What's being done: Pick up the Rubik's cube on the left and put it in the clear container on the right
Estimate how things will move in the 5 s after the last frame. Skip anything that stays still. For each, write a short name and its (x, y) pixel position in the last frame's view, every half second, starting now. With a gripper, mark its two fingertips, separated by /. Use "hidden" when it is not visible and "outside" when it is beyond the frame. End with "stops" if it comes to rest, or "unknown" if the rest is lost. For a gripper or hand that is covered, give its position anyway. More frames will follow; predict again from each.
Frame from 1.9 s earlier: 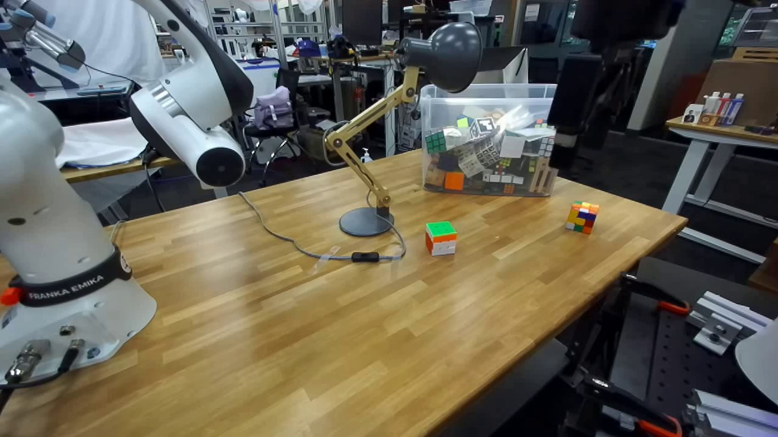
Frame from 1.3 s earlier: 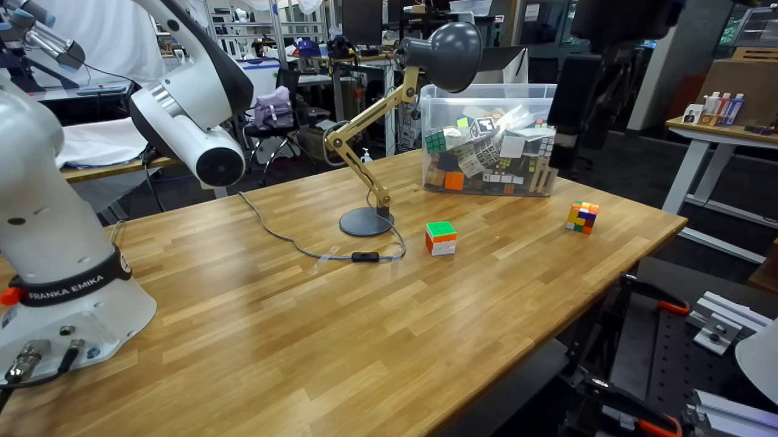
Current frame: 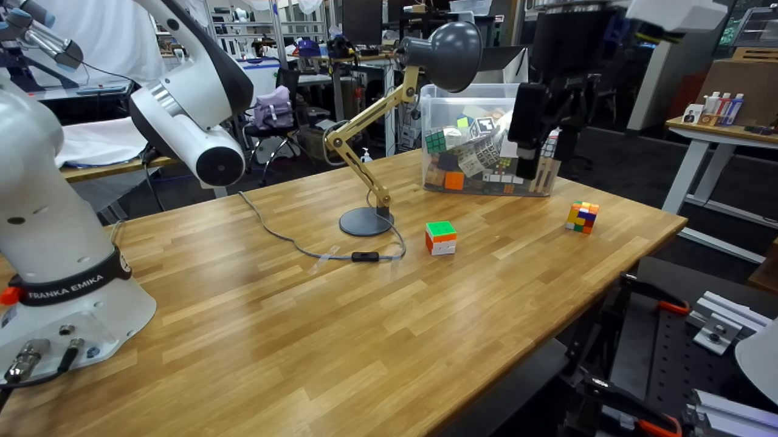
gripper: (561, 161)/(527, 177) (529, 149)/(488, 158) (512, 147)/(471, 158) (512, 147)/(470, 158) (511, 152)/(469, 160) (481, 167)/(440, 170) (477, 169)/(437, 172) (480, 179)/(440, 184) (478, 210)/(440, 217) (463, 218)/(427, 225) (464, 219)/(429, 226)

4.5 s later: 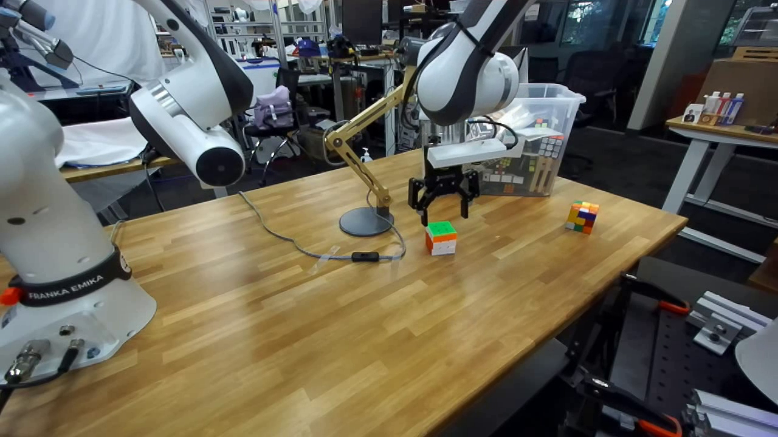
green-topped Rubik's cube: (441, 238) (441, 238) (440, 238) (439, 238) (437, 238) (435, 231) (435, 206) (469, 180) (502, 143) (510, 137) (517, 130)
gripper: (463, 218)/(427, 225) (464, 219)/(429, 225) (458, 221)/(422, 225) (454, 228)/(418, 232) (448, 234)/(423, 237) (444, 229)/(422, 232) (443, 203)/(418, 204) (481, 178)/(454, 180) (515, 141)/(487, 138) (538, 126)/(510, 121) (536, 125)/(508, 119)

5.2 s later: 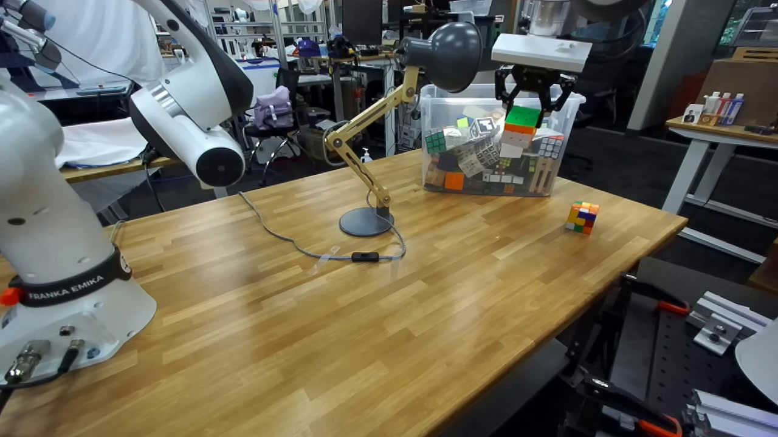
green-topped Rubik's cube: (520, 127) (524, 92) (522, 68) (514, 65) (511, 59) (512, 63) (516, 69) (520, 73) (522, 77) (529, 97) (538, 122)
gripper: (536, 125)/(509, 119) (545, 90)/(521, 86) (535, 68)/(515, 61) (516, 59)/(503, 48) (522, 63)/(511, 54) (522, 67)/(510, 60) (526, 68)/(514, 64) (532, 77)/(520, 75) (533, 76)/(520, 75) (536, 78)/(523, 78) (540, 73)/(520, 74)

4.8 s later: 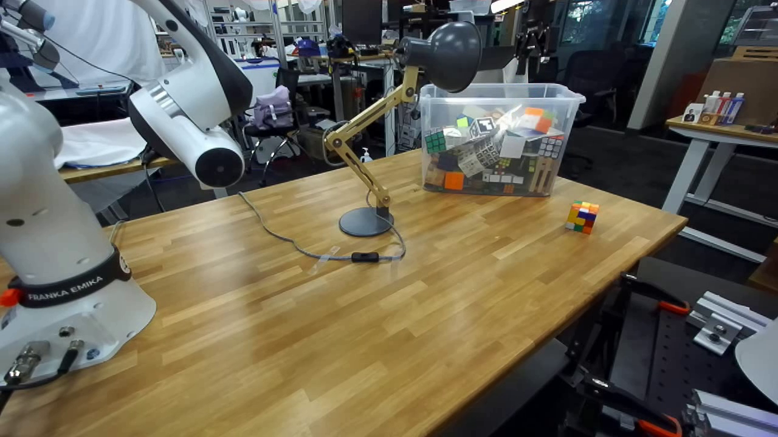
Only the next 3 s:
gripper: (539, 74)/(521, 75) (538, 69)/(518, 71) (520, 52)/(498, 49) (476, 64)/(453, 56) (489, 84)/(464, 74) (501, 95)/(479, 83) (500, 96)/(478, 85)

